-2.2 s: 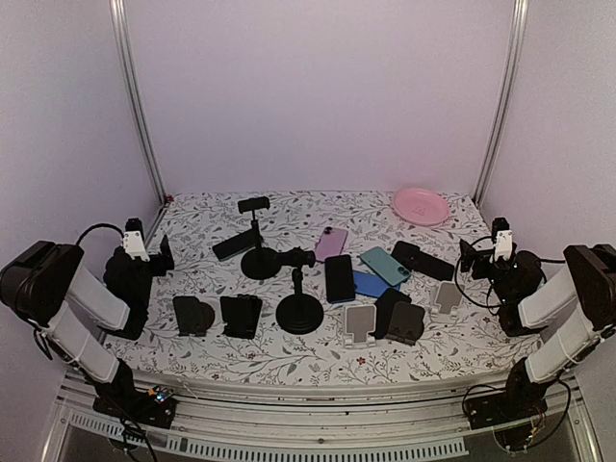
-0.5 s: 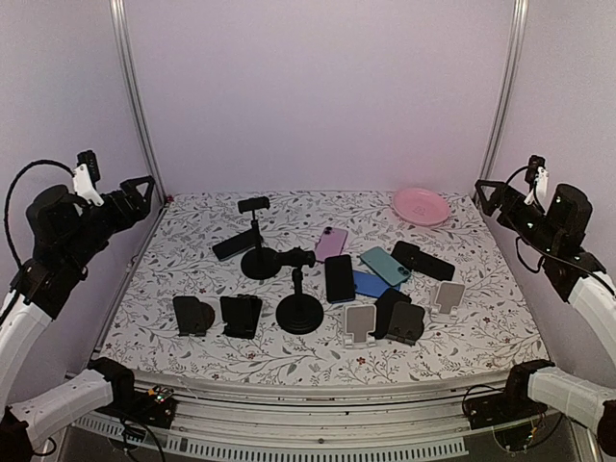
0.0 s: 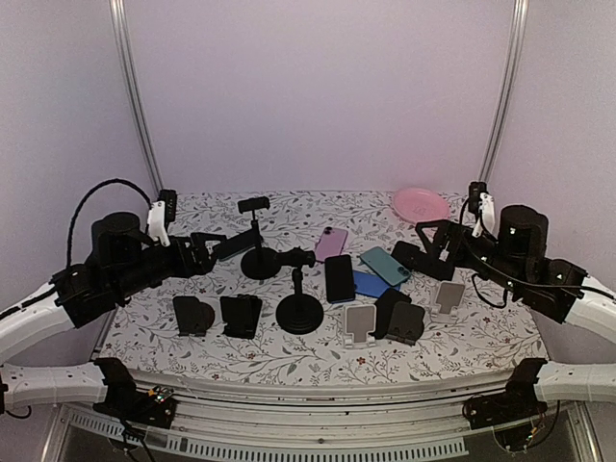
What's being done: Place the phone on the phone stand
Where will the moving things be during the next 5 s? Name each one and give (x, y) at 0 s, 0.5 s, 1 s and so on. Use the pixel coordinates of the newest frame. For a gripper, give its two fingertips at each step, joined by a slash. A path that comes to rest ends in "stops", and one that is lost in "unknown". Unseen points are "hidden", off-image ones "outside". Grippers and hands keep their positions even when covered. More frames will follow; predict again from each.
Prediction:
large black phone: (430, 266) (430, 266) (430, 266) (430, 266) (430, 266) (423, 269) (417, 271) (417, 271) (416, 271) (410, 246) (384, 204)
teal phone: (385, 266) (385, 266) (385, 266) (385, 266) (385, 266) (383, 266) (378, 265) (372, 265) stops
robot's left gripper: (197, 242)/(226, 240) (204, 259)/(235, 259) (194, 257)/(224, 256) (186, 257)/(216, 256) (174, 257)/(204, 256) (171, 263)/(201, 262) (171, 263)/(201, 263) (174, 265)/(204, 265) (201, 265)/(227, 267) (216, 253)/(237, 255) (247, 214)/(271, 219)
robot's right gripper: (417, 227)/(446, 234) (399, 266)/(434, 271) (435, 241)/(466, 252) (428, 243)/(455, 252) (424, 249)/(447, 261) (412, 255)/(434, 267) (407, 260)/(434, 264) (394, 261)/(420, 259) (396, 261)/(418, 259) (393, 233)/(416, 232) (371, 184)/(394, 186)

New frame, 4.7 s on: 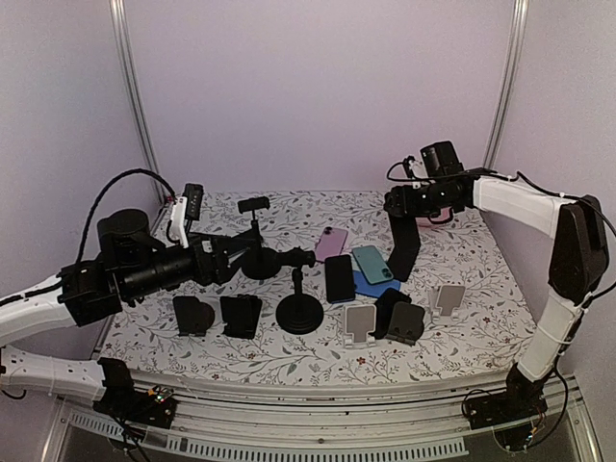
large black phone: (404, 223) (365, 185) (318, 190) (311, 189) (301, 189) (288, 178) (301, 190) (300, 173) (302, 172) (299, 175) (307, 167)
robot's left gripper: (233, 241)/(255, 245) (272, 202)/(296, 208) (299, 207)/(321, 213) (307, 205)/(308, 206) (299, 205)/(301, 206) (269, 196)/(271, 197) (284, 200)/(285, 201) (283, 182)/(284, 183) (287, 183)/(288, 185) (267, 167)/(289, 194) (235, 166)/(283, 200)
robot's right gripper: (386, 207)/(409, 209) (347, 165)/(371, 169) (300, 167)/(325, 172) (295, 167)/(320, 174) (305, 148)/(332, 162) (322, 136)/(343, 154) (316, 147)/(336, 162) (327, 169)/(344, 181) (326, 168)/(331, 173) (321, 173)/(324, 175) (337, 150)/(339, 152)

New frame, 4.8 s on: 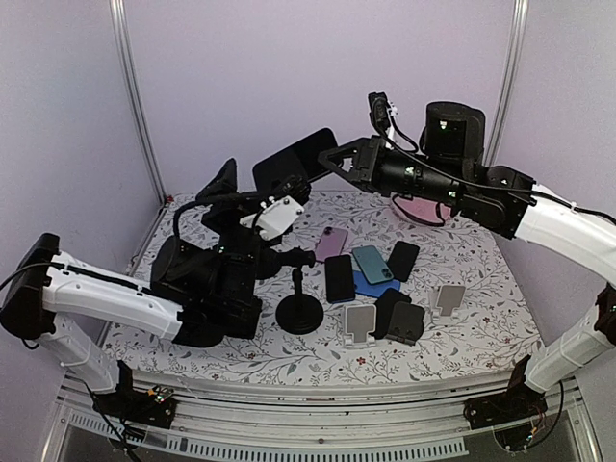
large black phone: (295, 164) (332, 174) (322, 217) (319, 253) (317, 284) (317, 288) (318, 274) (321, 262) (327, 249) (332, 243) (334, 243)
robot's left gripper: (232, 162)/(273, 193) (208, 168)/(255, 196) (250, 240)/(260, 265) (270, 274)/(271, 297) (294, 304)/(294, 318) (299, 314)/(298, 320) (303, 322)/(302, 324) (305, 287)/(306, 289) (316, 270)/(318, 272) (321, 266)/(323, 268) (323, 266)/(325, 268)
robot's right gripper: (323, 156)/(326, 158) (352, 161)/(355, 162) (347, 196)/(349, 195) (333, 249)/(334, 246) (335, 265)/(336, 262) (335, 271)/(336, 268) (331, 272)/(333, 254) (328, 221)/(359, 215) (324, 199)/(359, 204) (321, 201)/(354, 207) (322, 201)/(352, 207)

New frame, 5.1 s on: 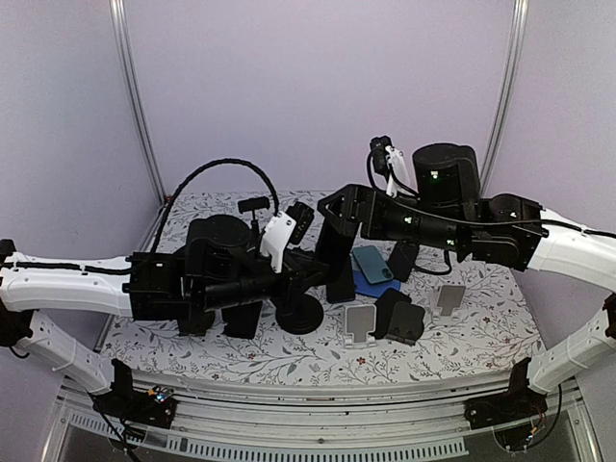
large black phone: (335, 243) (336, 243) (364, 238) (426, 254) (451, 276) (452, 283) (453, 288) (451, 291) (452, 287) stops
robot's left gripper: (324, 266)/(326, 268) (324, 266)/(327, 268) (306, 248)/(331, 266) (277, 241)/(301, 256) (274, 242)/(297, 257) stops
robot's right gripper: (319, 206)/(352, 211) (322, 207)/(350, 211) (353, 202)/(382, 206) (426, 229)/(454, 233) (441, 251)/(469, 253) (443, 257)/(470, 257) (446, 265)/(473, 265) (444, 267)/(470, 267) (445, 262)/(471, 264) stops

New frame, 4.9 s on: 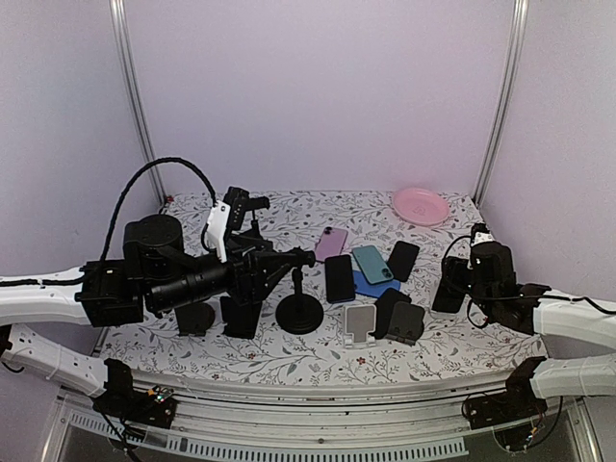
robot's right gripper: (445, 261)/(470, 265) (445, 261)/(470, 266) (444, 260)/(469, 265) (443, 259)/(468, 264) (443, 259)/(468, 264) (445, 260)/(470, 265) (443, 260)/(470, 265) (442, 261)/(468, 265) (440, 259)/(474, 265) (440, 242)/(476, 250) (403, 244)/(434, 248)

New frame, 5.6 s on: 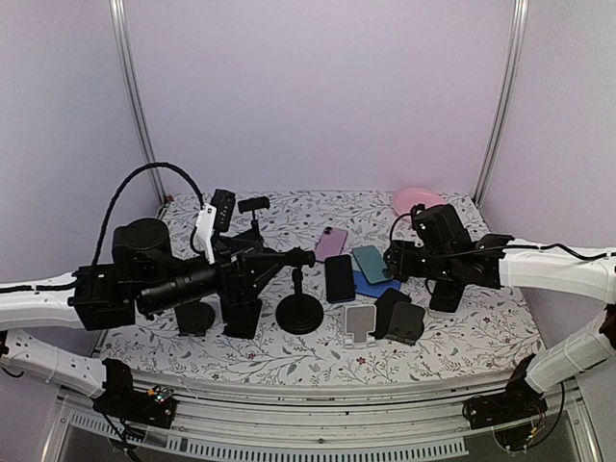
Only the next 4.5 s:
robot's left gripper: (263, 247)/(284, 259) (252, 251)/(272, 262) (235, 250)/(254, 259) (229, 252)/(248, 258) (229, 258)/(247, 263) (228, 258)/(246, 263) (230, 259)/(248, 264) (230, 259)/(247, 263) (230, 260)/(247, 263) (236, 262)/(252, 264)
robot's right gripper: (385, 255)/(412, 258) (377, 240)/(409, 245) (376, 244)/(410, 248) (376, 249)/(410, 254) (373, 243)/(408, 251) (372, 249)/(406, 258) (385, 250)/(417, 259) (392, 246)/(423, 256) (390, 249)/(418, 255) (382, 249)/(406, 253)

